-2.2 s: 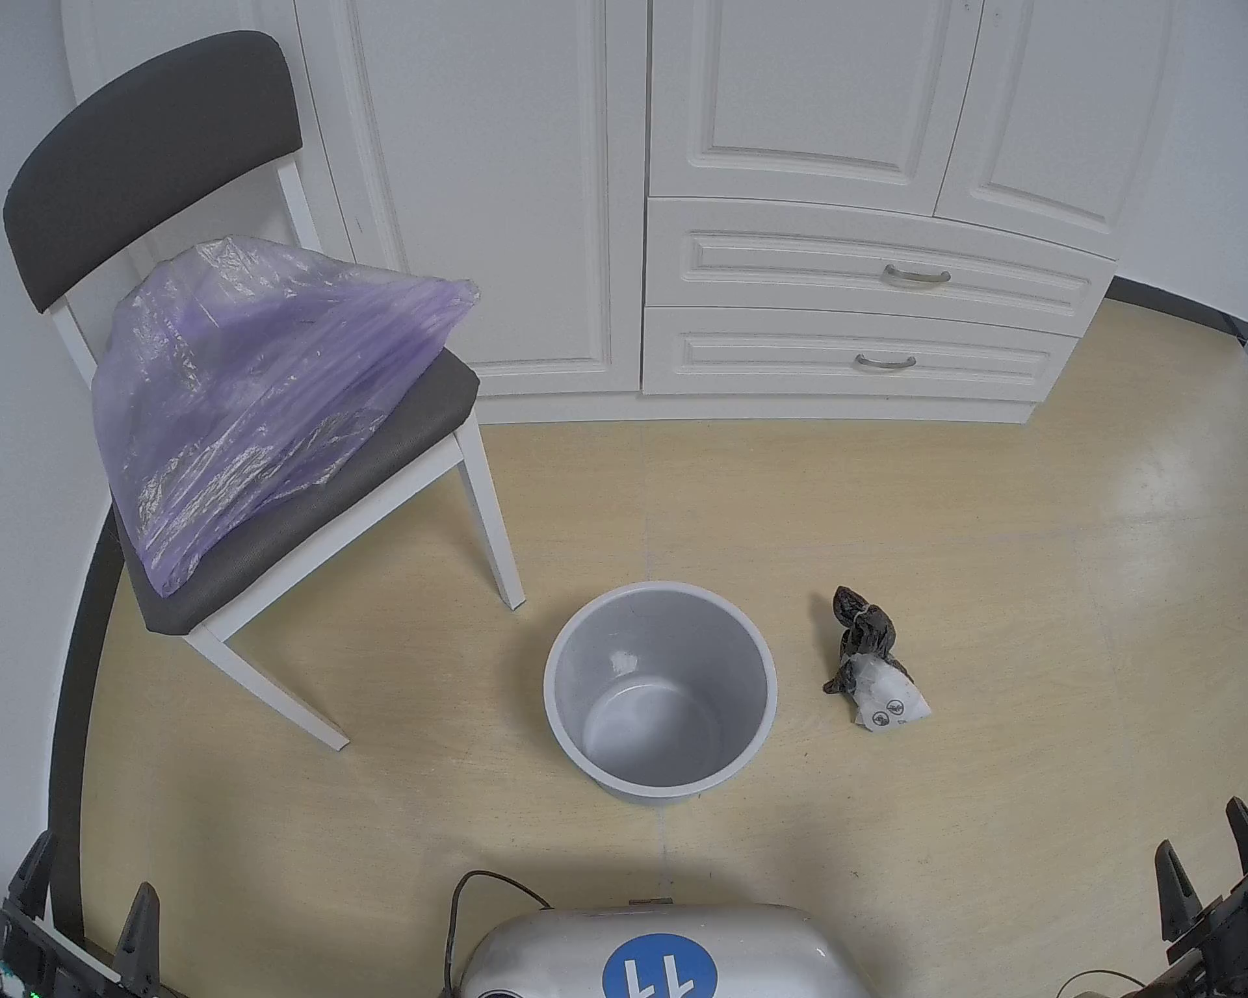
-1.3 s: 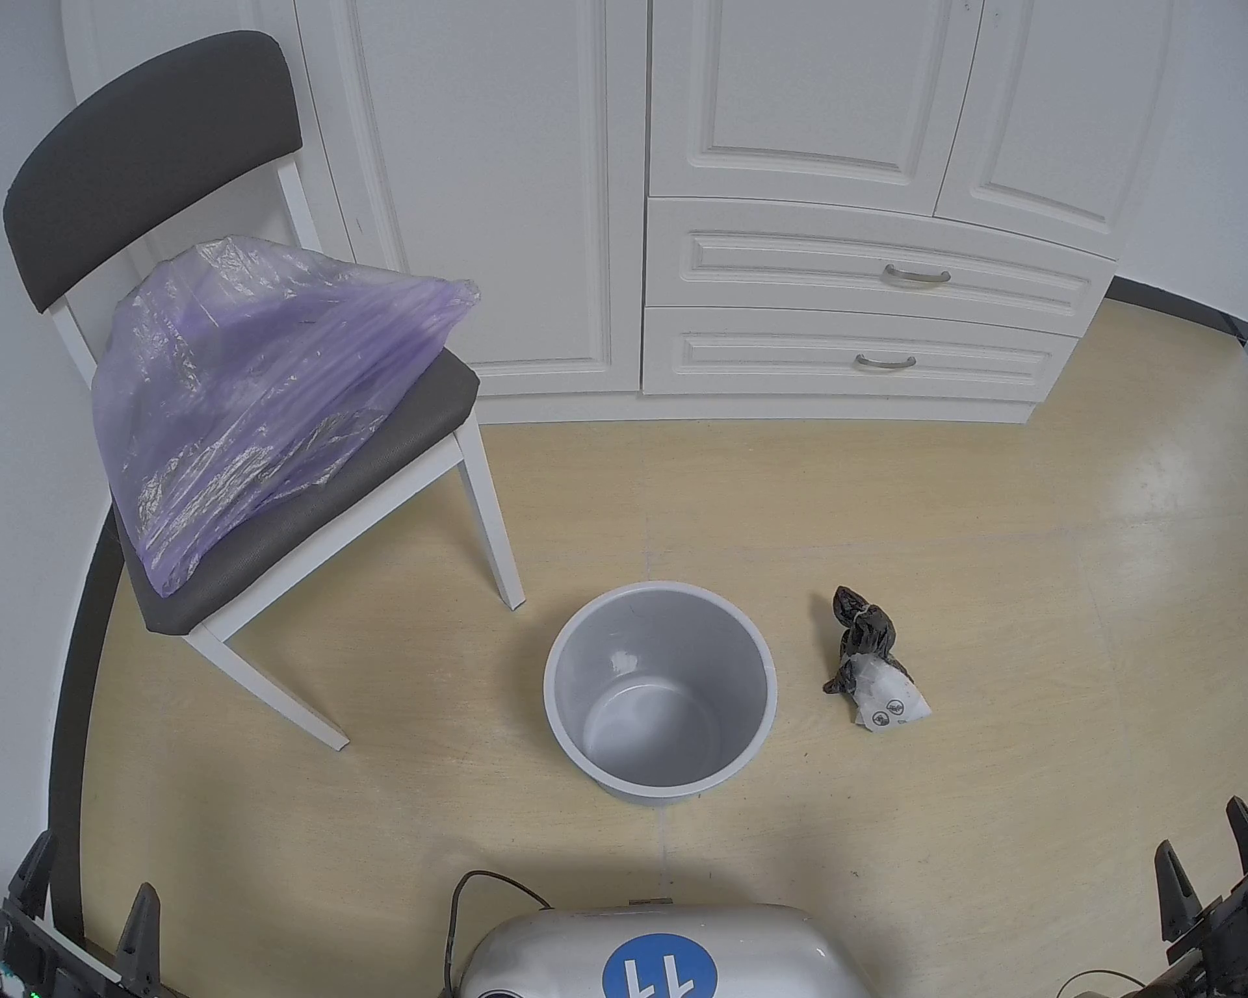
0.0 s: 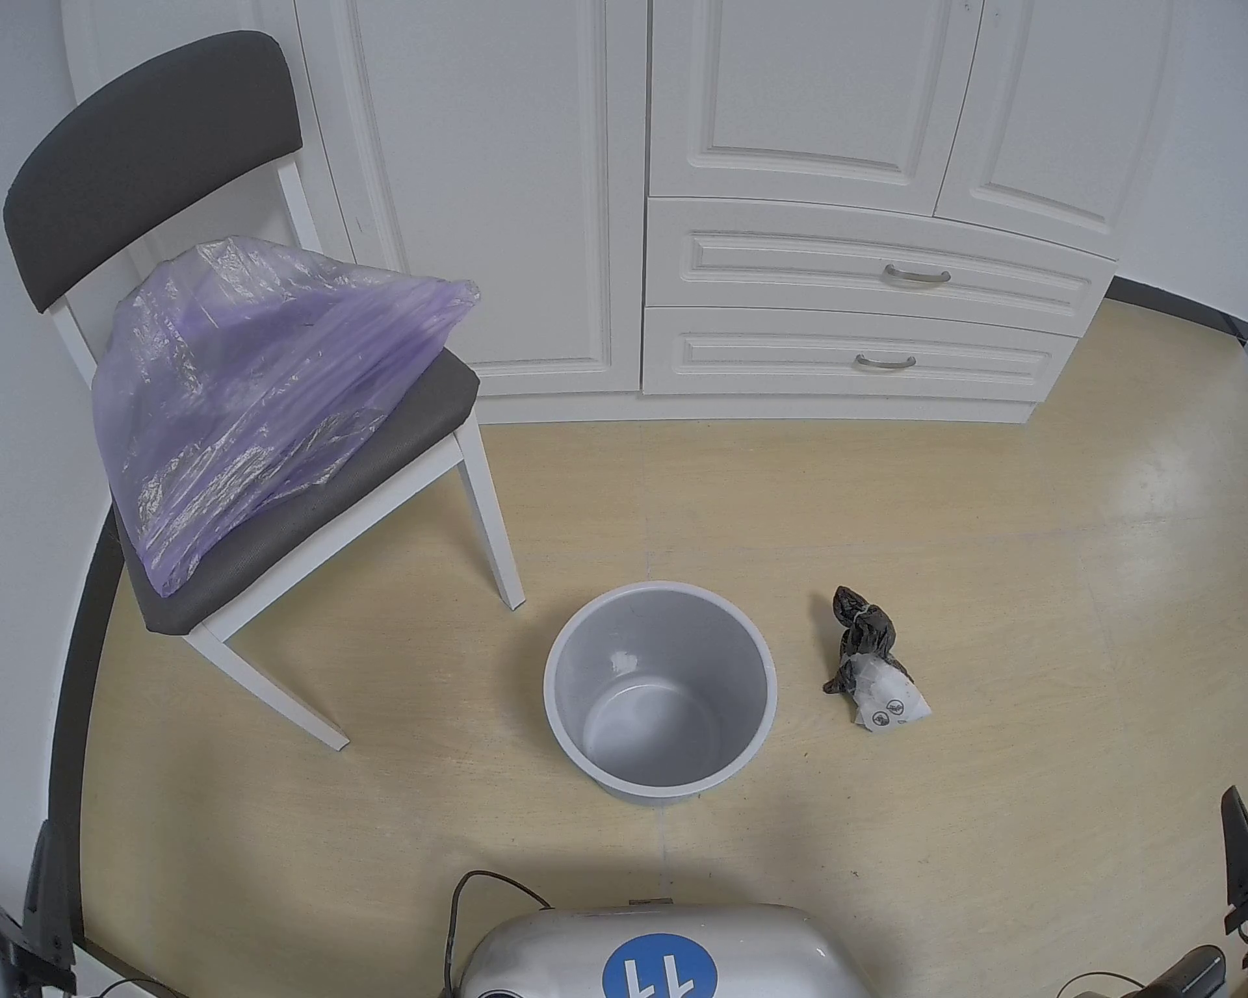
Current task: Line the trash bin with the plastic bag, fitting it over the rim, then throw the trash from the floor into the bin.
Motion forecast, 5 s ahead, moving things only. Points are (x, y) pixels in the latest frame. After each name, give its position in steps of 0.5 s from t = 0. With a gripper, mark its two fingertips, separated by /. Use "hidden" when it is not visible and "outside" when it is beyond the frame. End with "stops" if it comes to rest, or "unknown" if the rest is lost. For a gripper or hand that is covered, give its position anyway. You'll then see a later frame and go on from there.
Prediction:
robot's left gripper: outside/(56, 828) outside/(62, 709) (11, 551)/(100, 556) (74, 565)/(168, 589) (102, 555)/(195, 582) (82, 542)/(171, 564) (48, 505)/(135, 518) (70, 482)/(157, 490) (65, 495)/(151, 501) (77, 496)/(156, 502) (116, 500)/(120, 500)
robot's right gripper: (1230, 792)/outside (1217, 691)/outside (1145, 533)/(1201, 540) (1106, 546)/(1166, 550) (1099, 549)/(1161, 553) (1098, 550)/(1160, 554) (1098, 549)/(1160, 553) (1099, 547)/(1161, 551) (1099, 548)/(1161, 551) (1096, 552)/(1158, 554) (1098, 561)/(1157, 558)

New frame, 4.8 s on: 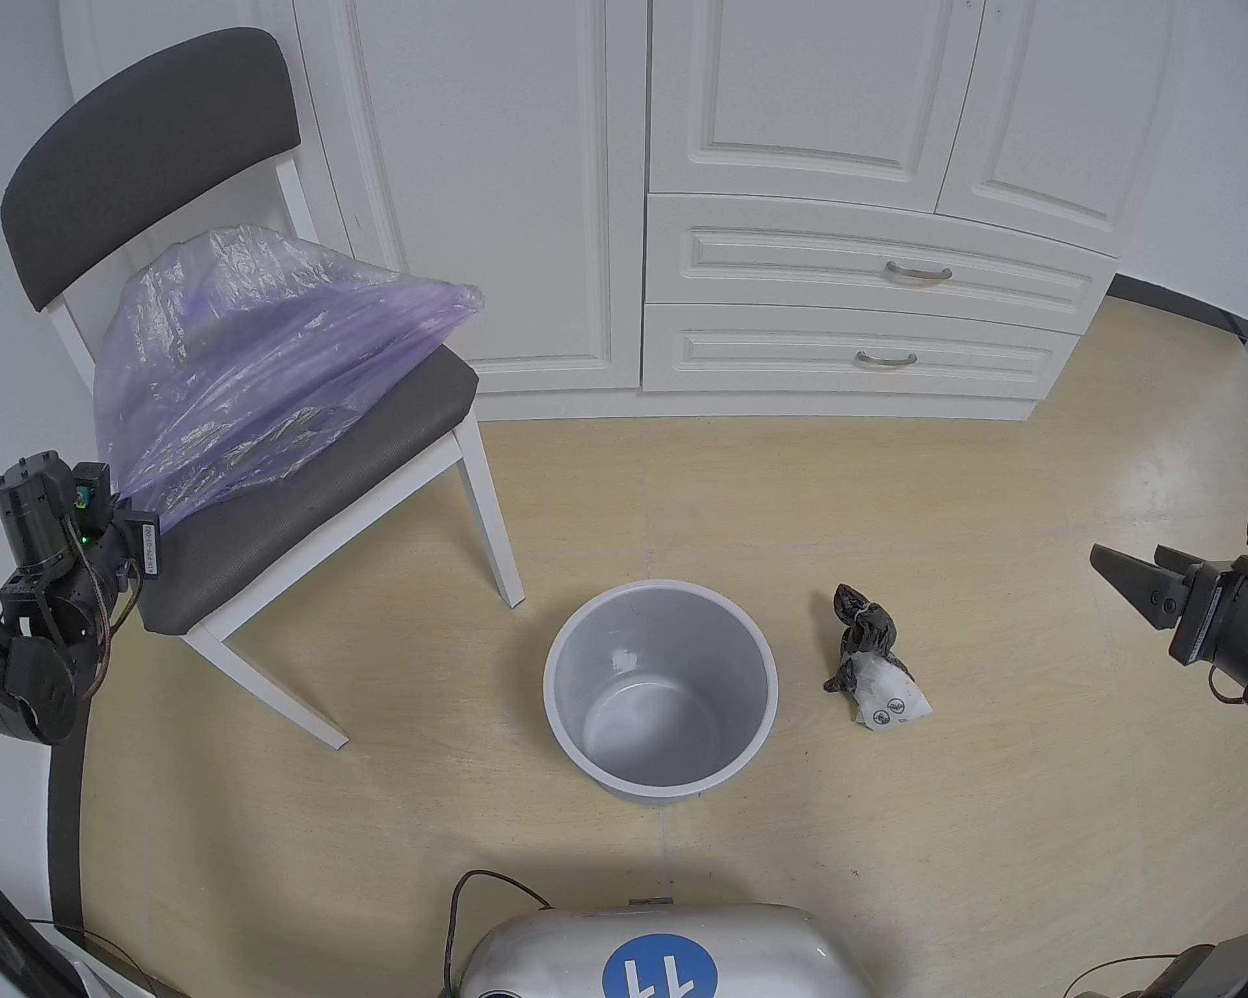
purple plastic bag: (255, 364) (255, 366) (289, 363) (348, 384) (435, 412) (498, 458) (525, 510) (551, 562) (548, 562) (525, 528) (504, 497)
robot's left gripper: (121, 505)/(127, 505) (123, 493)/(128, 494) (218, 448)/(223, 449) (419, 372)/(426, 373) (461, 392)/(469, 393) (474, 392)/(483, 393) (430, 355)/(439, 356) (399, 330)/(409, 331) (403, 318)/(412, 318) (377, 263)/(386, 262) (349, 243)/(358, 241)
robot's right gripper: (1097, 554)/(1158, 554) (1097, 588)/(1158, 570) (1100, 613)/(1164, 578) (1102, 623)/(1171, 583) (1091, 627)/(1162, 582) (1044, 650)/(1118, 606) (1052, 516)/(1120, 512) (967, 586)/(1047, 575) (850, 731)/(946, 690) (775, 701)/(875, 689) (765, 623)/(861, 636)

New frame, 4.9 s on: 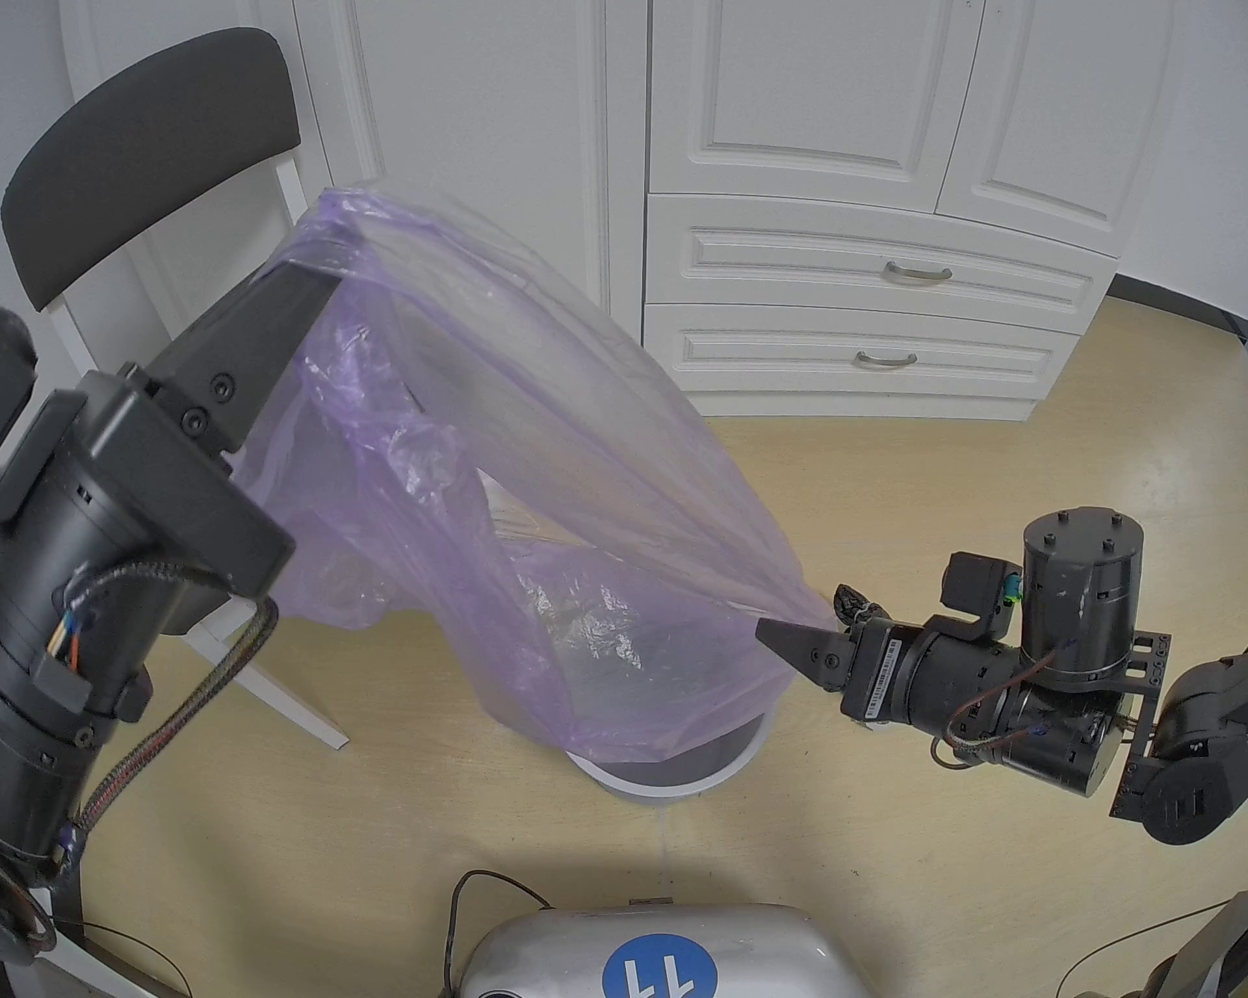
purple plastic bag: (507, 499) (484, 486) (435, 464) (417, 453) (424, 464) (429, 478) (514, 529) (680, 621) (785, 640) (746, 644) (721, 653)
robot's left gripper: (349, 243)/(358, 241) (324, 206)/(332, 202) (261, 136)/(267, 130) (258, 132)/(263, 126) (274, 139)/(280, 133) (294, 151)/(301, 146) (372, 229)/(380, 225) (506, 439)/(514, 439) (526, 561)/(533, 563) (452, 579)/(459, 582) (427, 571)/(433, 573)
robot's right gripper: (764, 628)/(861, 640) (762, 614)/(858, 631) (753, 618)/(845, 643) (730, 569)/(804, 611) (718, 608)/(794, 643) (755, 631)/(759, 632) (801, 654)/(805, 655) (968, 574)/(972, 574) (1064, 565)/(1068, 564) (1090, 610)/(1094, 607) (1101, 628)/(1105, 625)

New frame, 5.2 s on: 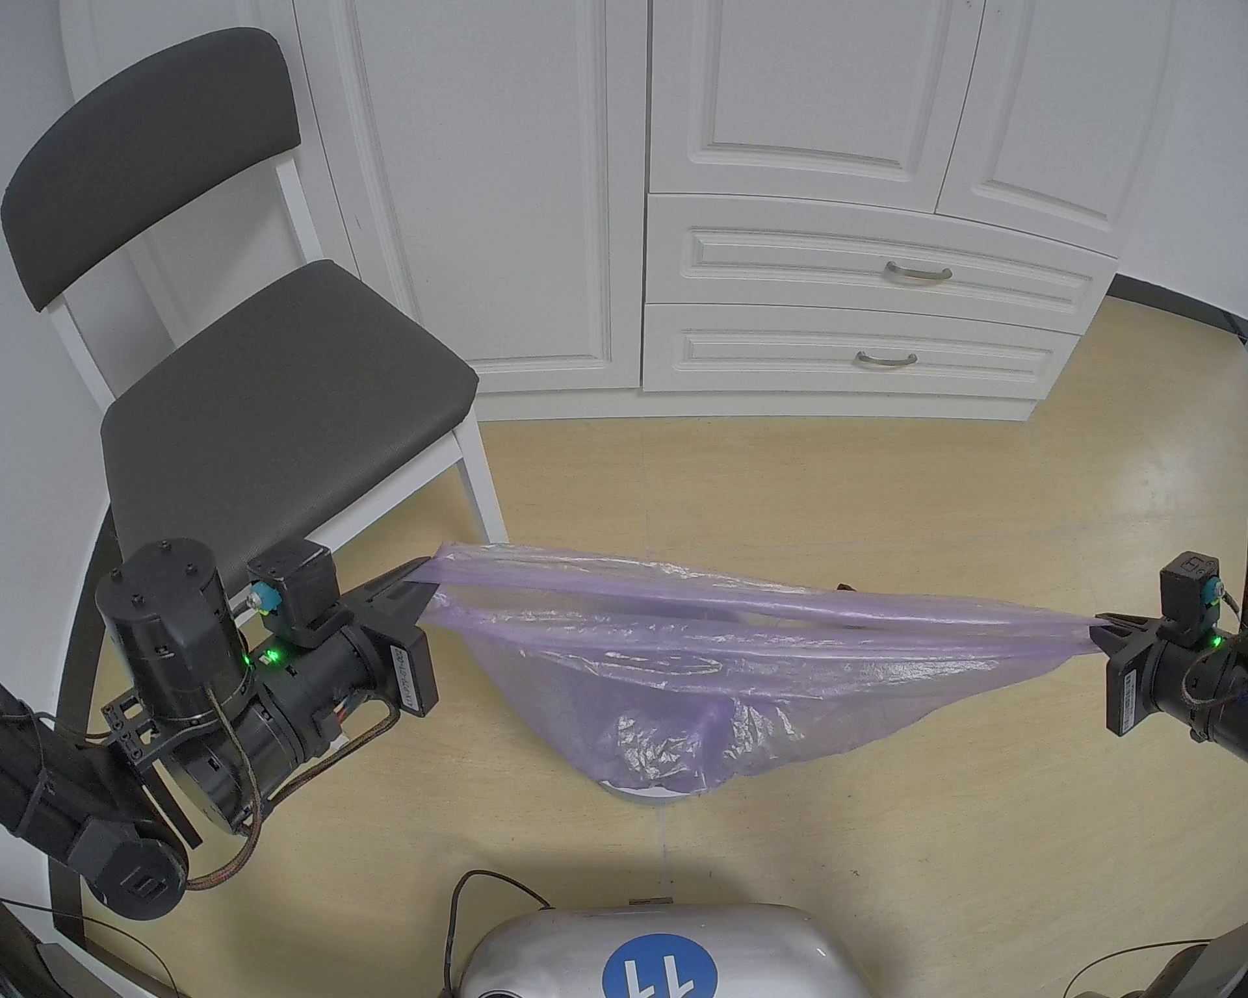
purple plastic bag: (716, 657) (732, 664) (723, 672) (711, 704) (688, 691) (683, 693) (699, 691) (702, 691) (693, 695) (684, 700) (676, 696)
robot's left gripper: (431, 573)/(437, 575) (529, 617)/(536, 621) (666, 649)/(674, 653) (735, 652)/(743, 654) (740, 653)/(747, 655) (737, 660)/(742, 661) (730, 650)/(735, 650) (719, 626)/(724, 625) (717, 598)/(721, 596) (677, 592)/(681, 591) (637, 590)/(642, 589)
robot's right gripper: (1096, 626)/(1100, 623) (1037, 629)/(1041, 625) (950, 679)/(954, 673) (887, 738)/(890, 733) (805, 691)/(810, 687) (771, 708)/(775, 706) (814, 663)/(818, 662) (844, 611)/(848, 609) (827, 634)/(831, 631) (787, 700)/(791, 698) (758, 678)/(762, 677)

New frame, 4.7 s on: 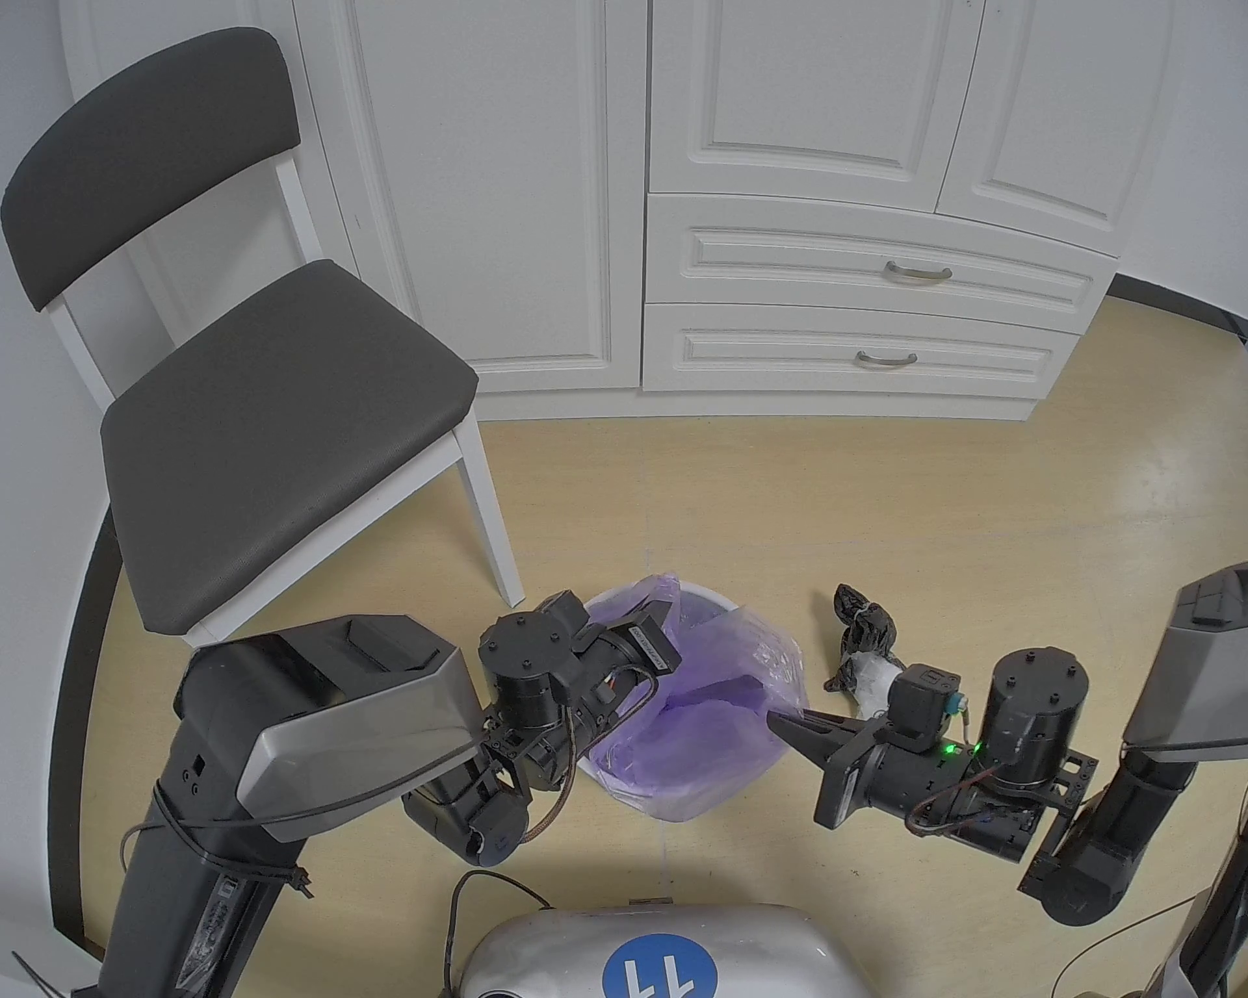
robot's left gripper: (663, 598)/(667, 596) (624, 588)/(629, 587) (612, 588)/(616, 587) (626, 612)/(630, 611) (640, 643)/(645, 643) (632, 637)/(637, 636) (622, 628)/(627, 628) (620, 632)/(626, 632) (620, 623)/(626, 624) (609, 611)/(615, 612) (612, 602)/(618, 603)
robot's right gripper: (772, 719)/(776, 717) (738, 644)/(742, 644) (679, 636)/(682, 637) (686, 653)/(689, 654) (666, 691)/(670, 691) (651, 695)/(655, 695) (659, 679)/(662, 679) (682, 652)/(686, 652) (712, 631)/(716, 631) (734, 627)/(740, 626) (743, 635)/(748, 634)

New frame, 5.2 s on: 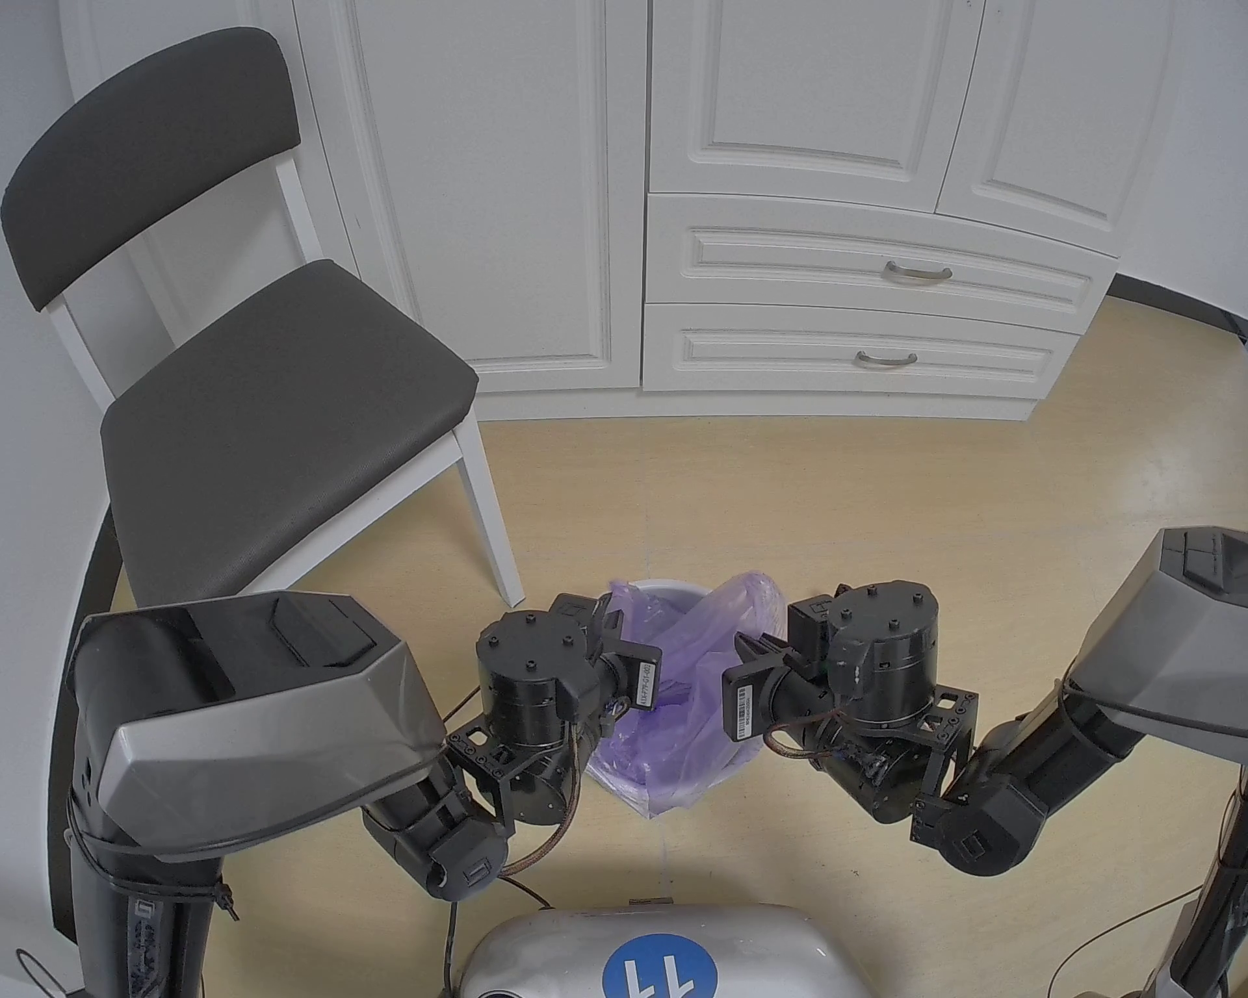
purple plastic bag: (675, 694) (675, 696) (681, 696) (688, 694) (690, 693) (686, 691) (686, 679) (685, 670) (673, 676) (652, 676) (642, 672)
robot's left gripper: (612, 606)/(617, 607) (612, 614)/(619, 616) (609, 613)/(615, 614) (613, 606)/(619, 607) (586, 605)/(592, 607) (556, 606)/(561, 607) (505, 581)/(510, 582) (474, 581)/(479, 581) (476, 591)/(481, 592) (473, 602)/(477, 602) (485, 619)/(489, 620)
robot's right gripper: (741, 639)/(747, 637) (741, 647)/(747, 645) (750, 652)/(756, 650) (788, 646)/(793, 644) (805, 640)/(810, 638) (814, 640)/(819, 638) (871, 634)/(875, 632) (899, 640)/(903, 638) (880, 663)/(884, 661) (796, 641)/(800, 640) (780, 643)/(784, 642)

